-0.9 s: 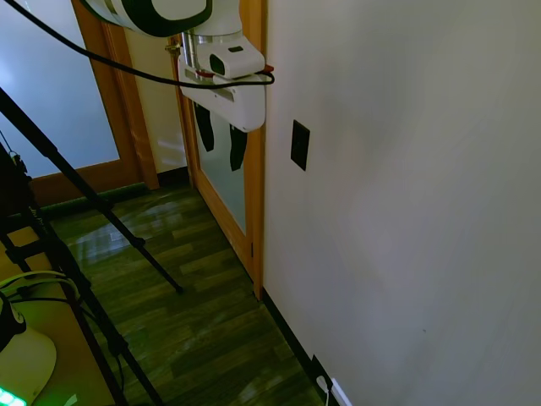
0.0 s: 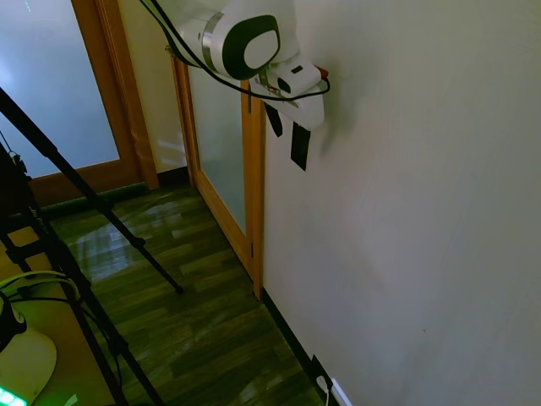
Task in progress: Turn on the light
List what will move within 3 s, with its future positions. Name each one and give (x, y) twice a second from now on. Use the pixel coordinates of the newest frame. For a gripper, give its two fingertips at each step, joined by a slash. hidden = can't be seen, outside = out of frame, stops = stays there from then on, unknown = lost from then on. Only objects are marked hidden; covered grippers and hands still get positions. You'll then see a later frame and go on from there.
white robot gripper with black fingers: (280, 137)/(302, 156) (283, 142)/(302, 159) (286, 146)/(301, 162) (289, 148)/(299, 158) (293, 151)/(296, 155) (294, 143)/(297, 145) (279, 149)/(281, 151)

